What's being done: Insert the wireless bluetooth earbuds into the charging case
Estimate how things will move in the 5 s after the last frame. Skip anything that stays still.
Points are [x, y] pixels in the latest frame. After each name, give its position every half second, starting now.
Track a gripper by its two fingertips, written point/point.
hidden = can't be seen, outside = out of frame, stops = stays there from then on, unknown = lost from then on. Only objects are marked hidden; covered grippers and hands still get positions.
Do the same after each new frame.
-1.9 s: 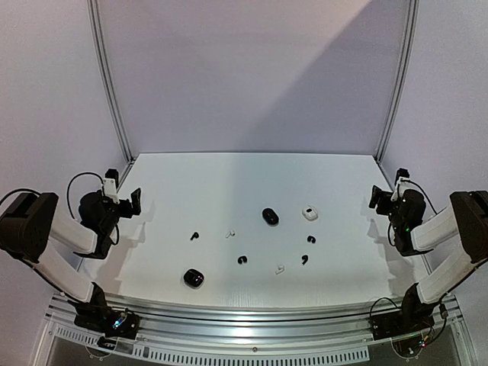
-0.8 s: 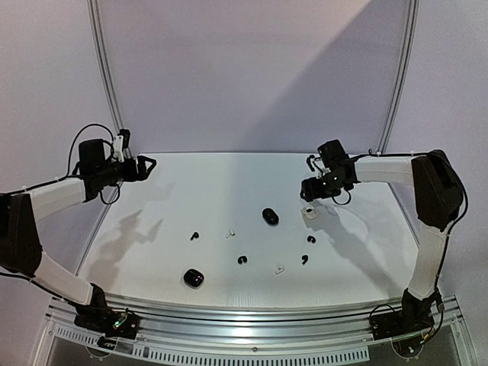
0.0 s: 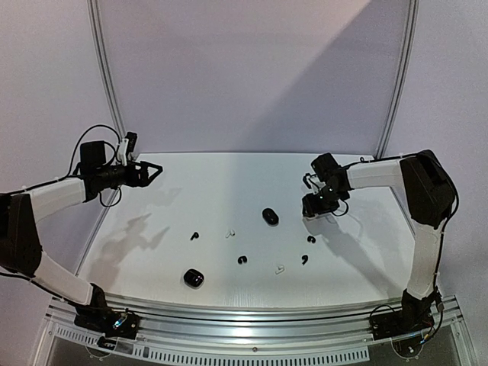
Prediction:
white charging case: [310, 213] [302, 207] [262, 172] [218, 138] [212, 141] [210, 143] [207, 145] [203, 146] stops
robot's left gripper: [145, 167]/[161, 169] [146, 168]/[162, 170] [169, 142]/[176, 146] [194, 137]/[193, 143] [204, 139]/[204, 144] [206, 142]/[206, 144] [203, 144]/[202, 149] [200, 149]/[198, 155] stops
robot's right gripper: [303, 214]/[317, 211] [303, 215]/[314, 212] [257, 173]/[267, 162] [216, 147]/[223, 130] [205, 151]/[212, 133] [205, 152]/[211, 133] [209, 160]/[222, 129] [207, 157]/[212, 145] [207, 157]/[208, 152] [207, 157]/[209, 152] [206, 159]/[211, 146]

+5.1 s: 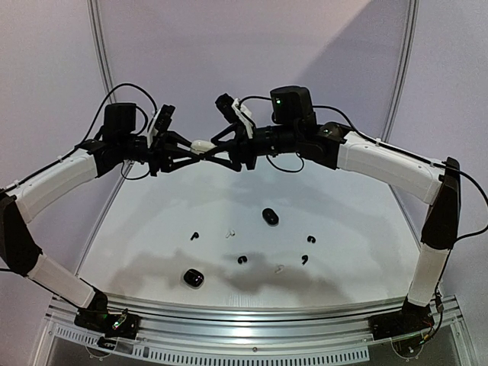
white charging case: [203, 149] [201, 154] [201, 159] [201, 160] [202, 161] [202, 156] [188, 160] [166, 191] [157, 190] [161, 195] [162, 197]
robot's left gripper: [199, 152]/[198, 157] [199, 157]/[197, 165] [198, 161]/[196, 169] [198, 165]/[197, 171] [199, 165]/[197, 170] [199, 160]/[198, 165] [185, 164]/[187, 168] [163, 199]/[165, 205] [156, 197]/[158, 203] [161, 202]/[164, 207] [161, 203]/[164, 209]
robot's right gripper: [206, 157]/[212, 143] [206, 158]/[213, 145] [206, 152]/[214, 139] [206, 151]/[214, 139] [206, 146]/[214, 136] [247, 107]/[259, 108] [285, 177]/[302, 180] [275, 229]/[293, 231] [272, 256]/[290, 258] [278, 264]/[291, 266] [276, 269]/[288, 271]

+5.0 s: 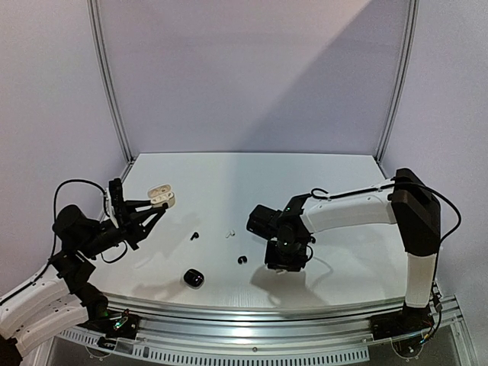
white charging case: [162, 197] [161, 197] [161, 197] [161, 197] [161, 197] [161, 197] [162, 197] [165, 193] [165, 182] stops
robot's left gripper: [161, 203]/[164, 209] [161, 204]/[164, 209] [161, 204]/[164, 209] [161, 204]/[164, 209] [161, 203]/[163, 209] [161, 203]/[163, 209] [160, 203]/[163, 209] [164, 201]/[168, 206] [164, 187]/[168, 192] stops
robot's right gripper: [275, 269]/[288, 270] [278, 272]/[291, 274] [280, 272]/[294, 271] [276, 267]/[289, 266] [281, 267]/[290, 265] [280, 269]/[289, 267] [279, 265]/[284, 264] [220, 163]/[226, 162] [158, 148]/[163, 143] [159, 166]/[163, 161] [163, 171]/[167, 166]

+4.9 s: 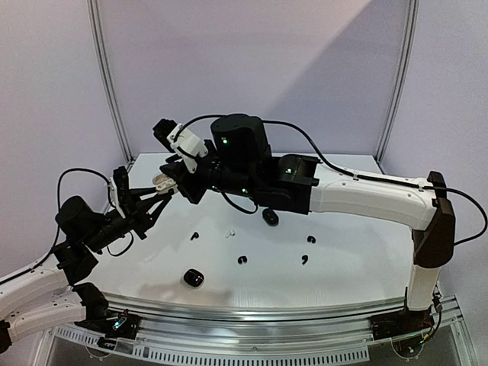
robot's right gripper: [162, 170]/[166, 164] [165, 176]/[169, 171] [166, 178]/[170, 173] [167, 179]/[171, 174] [166, 179]/[170, 174] [166, 180]/[170, 173] [165, 180]/[170, 173] [166, 181]/[171, 173] [166, 181]/[172, 172] [161, 182]/[171, 170] [171, 143]/[190, 129]

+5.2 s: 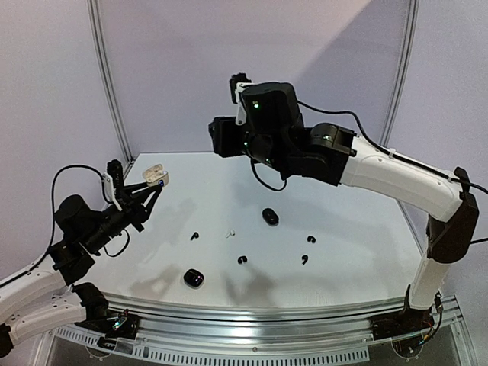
robot's right gripper: [210, 129]/[232, 128] [207, 212]/[221, 210] [208, 230]/[214, 230] [217, 237]/[222, 236] [223, 236]/[228, 235] [226, 237]/[232, 236] [224, 216]/[237, 215] [232, 225]/[243, 223] [231, 229]/[240, 228] [232, 230]/[238, 229] [235, 234]/[245, 232]

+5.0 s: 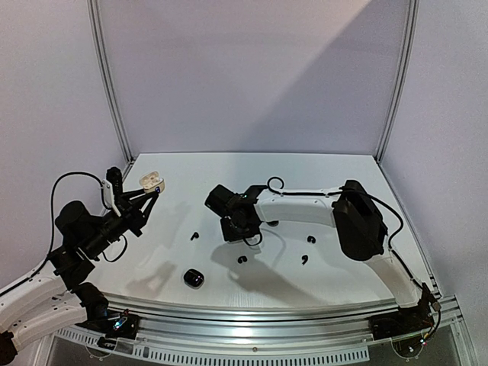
white charging case: [152, 184] [152, 184] [152, 184] [152, 184] [152, 184] [153, 182] [156, 170] [160, 144] [158, 138] stops
white earbud: [156, 181] [157, 181] [157, 181] [157, 181] [157, 181] [158, 180] [161, 169] [166, 144] hidden hidden hidden
robot's left gripper: [152, 190]/[157, 193] [152, 191]/[157, 193] [152, 191]/[157, 194] [152, 191]/[157, 194] [152, 191]/[157, 194] [152, 191]/[157, 194] [159, 180]/[164, 183] [162, 151]/[168, 155] [160, 144]/[166, 147] stops
robot's right gripper: [235, 234]/[243, 232] [233, 237]/[246, 234] [231, 233]/[243, 229] [230, 233]/[240, 229] [232, 232]/[236, 230] [230, 230]/[235, 229] [199, 135]/[204, 137] [162, 107]/[165, 109] [150, 118]/[153, 121] [146, 130]/[149, 133] [147, 135]/[151, 137]

